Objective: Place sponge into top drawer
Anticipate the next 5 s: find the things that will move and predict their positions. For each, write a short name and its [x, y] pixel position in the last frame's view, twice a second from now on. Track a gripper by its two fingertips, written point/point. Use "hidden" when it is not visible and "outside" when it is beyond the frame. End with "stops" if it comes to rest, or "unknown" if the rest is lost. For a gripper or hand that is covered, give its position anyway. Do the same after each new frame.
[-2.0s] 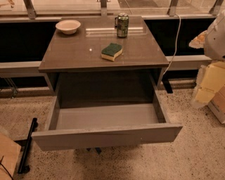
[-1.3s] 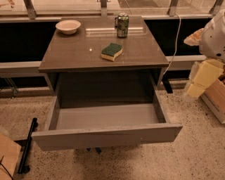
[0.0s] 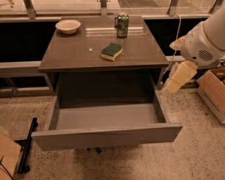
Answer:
robot gripper: [163, 94]/[170, 46] [143, 81]/[156, 39] [130, 72]/[147, 37] [121, 66]/[140, 37] [115, 63]/[137, 37] [108, 61]/[133, 38] [101, 58]/[127, 39] [99, 57]/[122, 42] [99, 56]/[119, 43] [100, 55]/[117, 44] [101, 54]/[117, 44]

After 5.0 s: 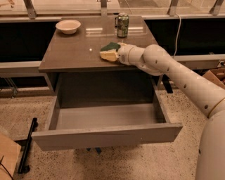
robot gripper: [101, 54]/[117, 44] [101, 54]/[117, 44] [101, 54]/[117, 44] [101, 54]/[117, 44] [99, 56]/[120, 43] [98, 59]/[124, 41] [100, 58]/[127, 39] [100, 55]/[128, 33] [101, 56]/[128, 35] [101, 57]/[127, 39] [99, 57]/[121, 42]

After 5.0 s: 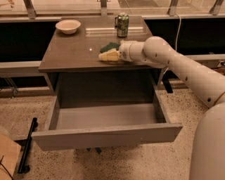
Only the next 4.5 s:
green and yellow sponge: [111, 51] [110, 50] [110, 50] [111, 50] [112, 53] [115, 72] [119, 92] [123, 100] [127, 101] [129, 104]
robot gripper: [99, 57]/[121, 42] [100, 56]/[120, 42] [101, 56]/[118, 42] [102, 57]/[118, 42] [103, 60]/[119, 44] [105, 78]/[119, 63] [109, 96]/[123, 85] [114, 104]/[128, 94] [119, 105]/[133, 94] [120, 106]/[134, 97]

